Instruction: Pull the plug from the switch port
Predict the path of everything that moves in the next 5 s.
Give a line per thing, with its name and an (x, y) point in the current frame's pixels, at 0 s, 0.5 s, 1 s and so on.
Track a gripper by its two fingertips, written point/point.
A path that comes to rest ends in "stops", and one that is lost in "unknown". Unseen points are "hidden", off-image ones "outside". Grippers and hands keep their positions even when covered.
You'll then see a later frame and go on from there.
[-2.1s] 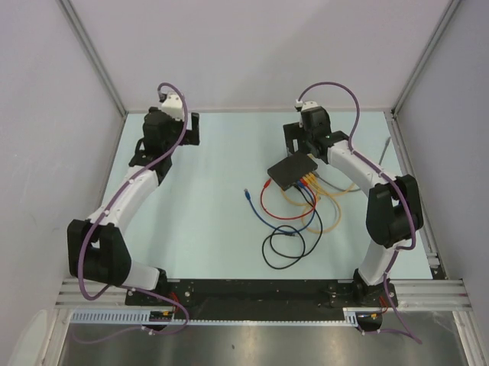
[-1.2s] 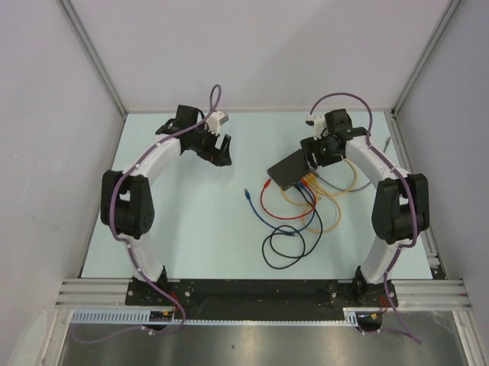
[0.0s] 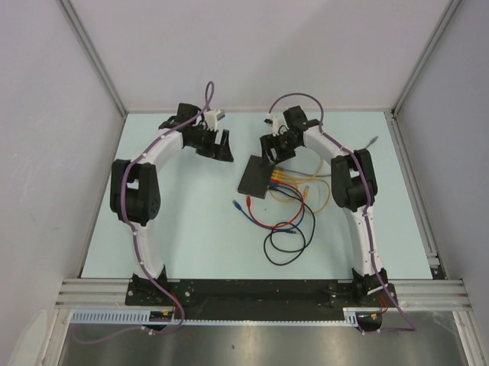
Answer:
black network switch: (257, 177) (255, 178) (250, 182) (244, 188) (241, 190) stops
grey ethernet cable: (331, 167) (328, 165) (323, 165) (316, 164) (312, 163) stops
yellow ethernet cable: (307, 192) (306, 192) (300, 188) (290, 183) (282, 179) (276, 175) stops
yellow ethernet cable: (300, 163) (298, 163) (292, 165) (284, 165) (279, 165) stops
robot's left gripper: (217, 156)/(232, 159) (222, 165)/(232, 166) (234, 185)/(240, 185) (224, 213)/(231, 214) (210, 181)/(225, 186) (225, 164)/(225, 164) (226, 175)/(227, 175) (221, 183)/(227, 182) (226, 179)/(226, 179) (235, 182)/(235, 182) (236, 182)/(236, 182)
robot's right gripper: (263, 167)/(276, 162) (278, 156)/(287, 155) (262, 167)/(269, 165) (244, 174)/(251, 172) (258, 155)/(270, 153) (261, 157)/(268, 152) (255, 169)/(261, 166) (254, 173)/(258, 171) (255, 176)/(258, 175) stops

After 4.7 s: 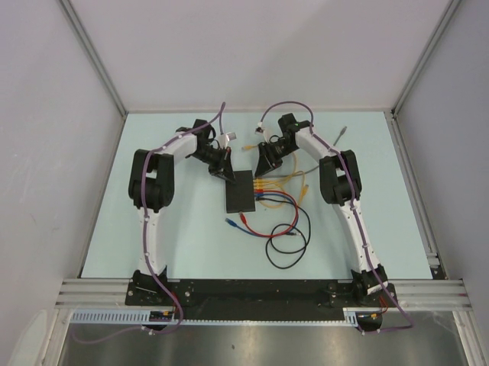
yellow ethernet cable: (276, 175) (276, 175) (276, 175) (276, 175) (276, 175) (276, 175) (276, 175) (276, 175) (278, 180) (279, 181) (280, 188)
robot's right gripper: (255, 176)/(258, 176) (254, 176)/(257, 175) (254, 178)/(256, 178) (253, 178)/(255, 178) (254, 179)/(255, 179) (254, 179)/(255, 179) (255, 179)/(256, 179) (255, 180)/(256, 179) (257, 182)/(258, 182) (259, 183)/(260, 183) (266, 184)/(267, 183)

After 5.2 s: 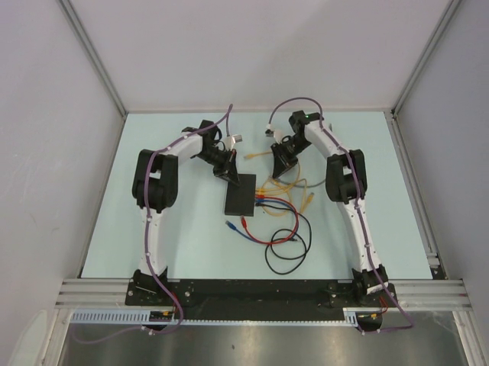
grey ethernet cable: (313, 166) (330, 169) (337, 169) (338, 169) (345, 165) (362, 149) stops
yellow ethernet cable: (281, 191) (282, 190) (283, 190) (283, 190) (283, 191) (283, 191) (283, 191) (282, 193) (296, 191) (321, 181) (332, 174)
yellow ethernet cable: (291, 194) (291, 194) (291, 194) (291, 194) (291, 194) (291, 194) (291, 195) (291, 212) (293, 209) stops
robot's right gripper: (274, 178)/(275, 177) (283, 167)/(284, 167) (296, 158)/(307, 153) (304, 173)/(311, 163) (325, 173)/(325, 173) (340, 160)/(350, 140) (303, 184)/(312, 178) (292, 198)/(297, 194) (312, 190)/(312, 190) (345, 162)/(345, 162) (357, 148)/(357, 148)

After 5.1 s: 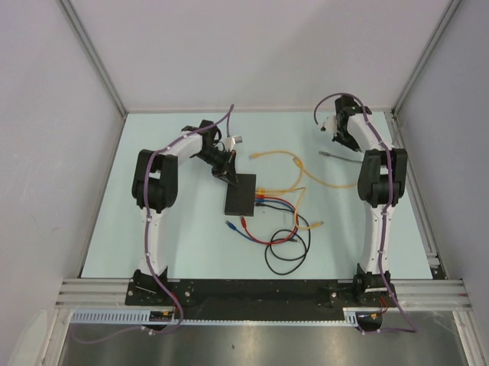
yellow ethernet cable: (334, 172) (345, 158) (348, 150) stops
robot's left gripper: (238, 186)/(238, 186) (238, 185)/(238, 185) (237, 185)/(238, 185) (231, 174)/(238, 174) (235, 175)/(235, 175) (233, 191)/(233, 191) stops
robot's right gripper: (362, 150)/(362, 150) (372, 123)/(372, 123) (356, 131)/(363, 112) (308, 108)/(326, 96) (265, 167)/(272, 164) (263, 182)/(268, 181) (258, 186)/(262, 185) (256, 190)/(259, 190) stops

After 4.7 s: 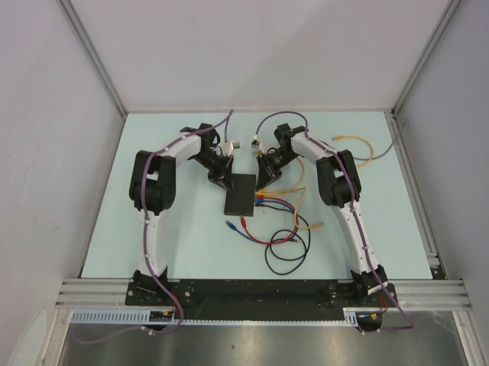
yellow ethernet cable: (294, 206) (294, 206) (294, 206) (297, 209) (302, 203) (326, 164) (332, 156) (342, 160) (348, 162) stops
robot's left gripper: (234, 192)/(234, 192) (234, 191)/(234, 191) (235, 190)/(235, 190) (236, 190)/(236, 190) (237, 188)/(237, 188) (239, 181)/(239, 181) (239, 180)/(239, 180) (238, 180)/(238, 180) (229, 163)/(235, 163) (234, 174)/(234, 174) (233, 187)/(233, 187)
robot's right gripper: (257, 190)/(258, 190) (258, 190)/(259, 190) (258, 189)/(259, 189) (259, 189)/(260, 188) (273, 173)/(274, 172) (313, 120)/(313, 120) (326, 120)/(327, 120) (316, 124)/(329, 124) (272, 144)/(281, 140) (263, 176)/(267, 175) (261, 191)/(264, 190)

